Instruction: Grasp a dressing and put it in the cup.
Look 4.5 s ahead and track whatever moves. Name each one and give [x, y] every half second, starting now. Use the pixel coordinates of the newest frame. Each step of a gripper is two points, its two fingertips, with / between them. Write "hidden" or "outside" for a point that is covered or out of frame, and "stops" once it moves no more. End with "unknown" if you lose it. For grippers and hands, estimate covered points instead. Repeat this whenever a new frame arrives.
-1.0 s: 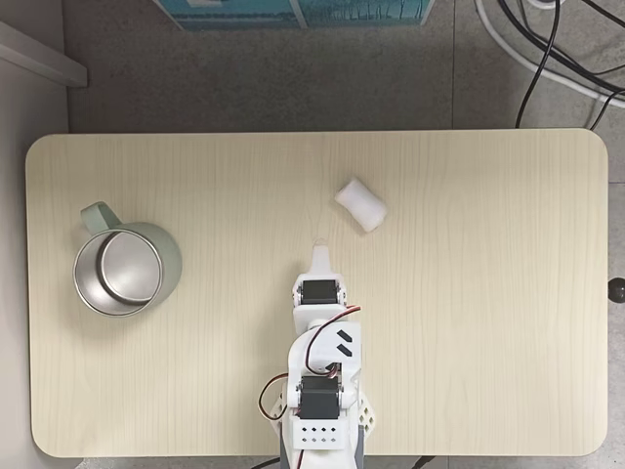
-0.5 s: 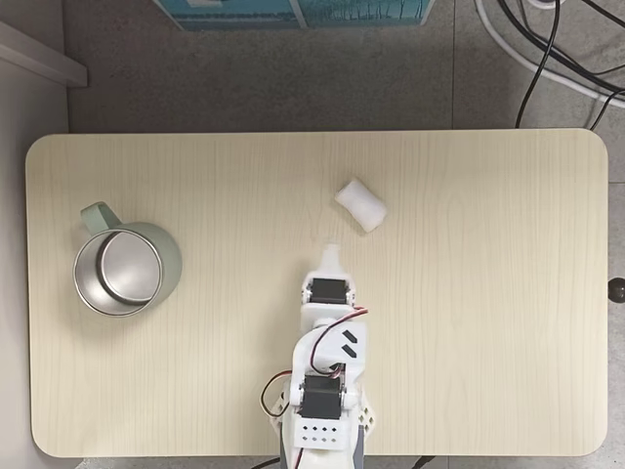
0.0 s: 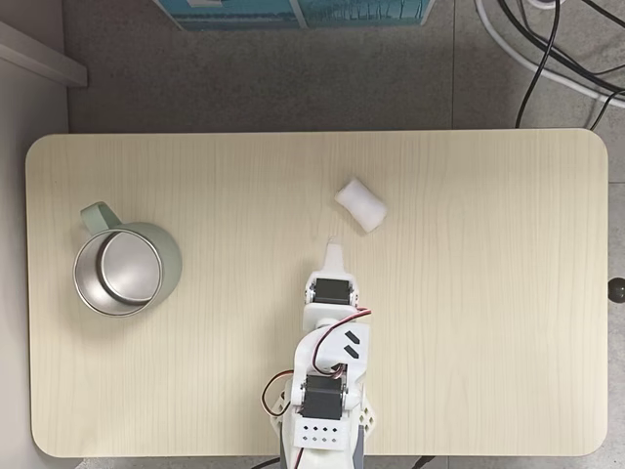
white gauze roll: [361, 204] [361, 204] [361, 204] [361, 204] [361, 204] [346, 204] [250, 226] [135, 263] [122, 268] [123, 268]
white robot gripper: [335, 238]/[334, 243] [348, 222]/[346, 235] [359, 201]/[352, 232] [364, 191]/[353, 228] [366, 193]/[354, 220] [351, 193]/[340, 215] [247, 217]/[249, 236] [120, 257]/[138, 274] [108, 261]/[127, 278] [82, 259]/[122, 285]

